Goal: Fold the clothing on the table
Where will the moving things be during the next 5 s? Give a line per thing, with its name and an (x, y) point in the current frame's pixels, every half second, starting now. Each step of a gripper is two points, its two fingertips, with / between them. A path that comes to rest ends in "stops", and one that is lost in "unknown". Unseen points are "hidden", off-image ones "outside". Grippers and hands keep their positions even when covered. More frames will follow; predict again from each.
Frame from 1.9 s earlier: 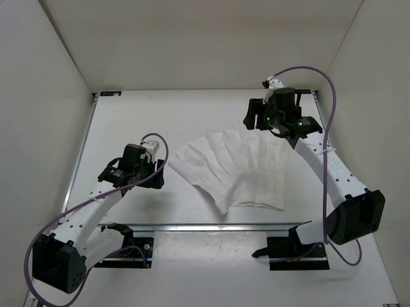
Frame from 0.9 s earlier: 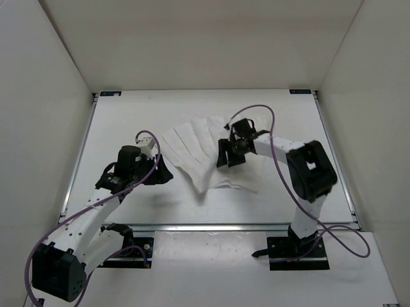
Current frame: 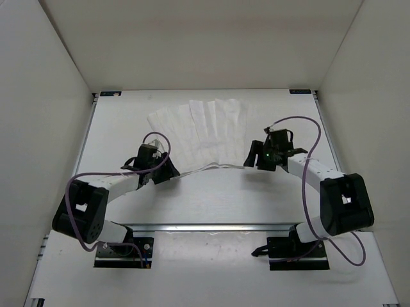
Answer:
white pleated skirt: (201, 134) (201, 134) (203, 131) (206, 137) (207, 97) (207, 127) (214, 149) (206, 170) (198, 182) stops
left gripper: (179, 174)/(174, 178) (178, 172)/(175, 175) (166, 133)/(165, 135) (159, 104)/(159, 106) (163, 92)/(162, 94) (170, 149)/(170, 151) (175, 177)/(174, 179) (169, 179)/(168, 181) (165, 182)/(164, 184) (166, 187)/(165, 189) (165, 187)/(165, 189)
right gripper: (243, 166)/(258, 169) (239, 164)/(244, 166) (250, 131)/(252, 133) (261, 101)/(262, 104) (249, 79)/(250, 81) (242, 142)/(243, 144) (248, 171)/(249, 173) (258, 176)/(259, 179) (248, 191)/(254, 194) (232, 194)/(242, 197) (229, 185)/(239, 184)

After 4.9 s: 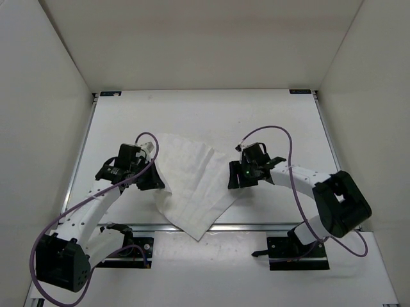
white pleated skirt: (198, 182) (198, 177) (198, 167) (199, 165) (199, 165) (203, 144) (207, 150) (213, 168) (217, 179) (218, 181) (218, 164)
left gripper: (165, 187)/(165, 189) (166, 188)/(165, 190) (170, 193)/(169, 195) (172, 195)/(171, 197) (172, 195)/(172, 197) (170, 171)/(169, 173) (170, 180)/(169, 182) (170, 195)/(169, 196) (171, 190)/(170, 192) (178, 175)/(177, 177) (185, 144)/(180, 148)
right gripper: (228, 189)/(240, 187) (232, 169)/(235, 169) (230, 162)/(239, 162) (235, 186)/(245, 188) (235, 199)/(239, 201) (238, 170)/(240, 172) (243, 174)/(244, 176) (249, 196)/(250, 198) (260, 198)/(261, 200) (260, 185)/(262, 187) (257, 144)/(263, 149)

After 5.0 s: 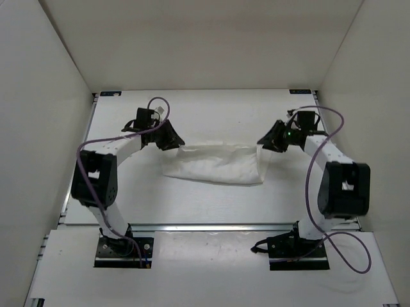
white pleated skirt: (218, 164) (218, 162) (218, 161) (219, 161) (225, 156) (229, 142) (227, 133) (221, 134) (219, 135) stops
left gripper: (185, 143)/(180, 147) (180, 160)/(171, 165) (176, 172)/(164, 177) (174, 175)/(163, 180) (181, 166)/(176, 169) (196, 152)/(195, 154) (207, 146)/(206, 148) (208, 149)/(207, 151) (205, 152)/(201, 155) (197, 155)/(192, 159) (188, 147)/(182, 153)
right gripper: (257, 143)/(263, 148) (257, 163)/(267, 171) (256, 175)/(265, 183) (255, 177)/(260, 181) (261, 170)/(264, 173) (248, 141)/(250, 143) (222, 126)/(224, 128) (207, 140)/(211, 141) (210, 136)/(217, 138) (225, 137)/(227, 140) (218, 140)/(220, 141)

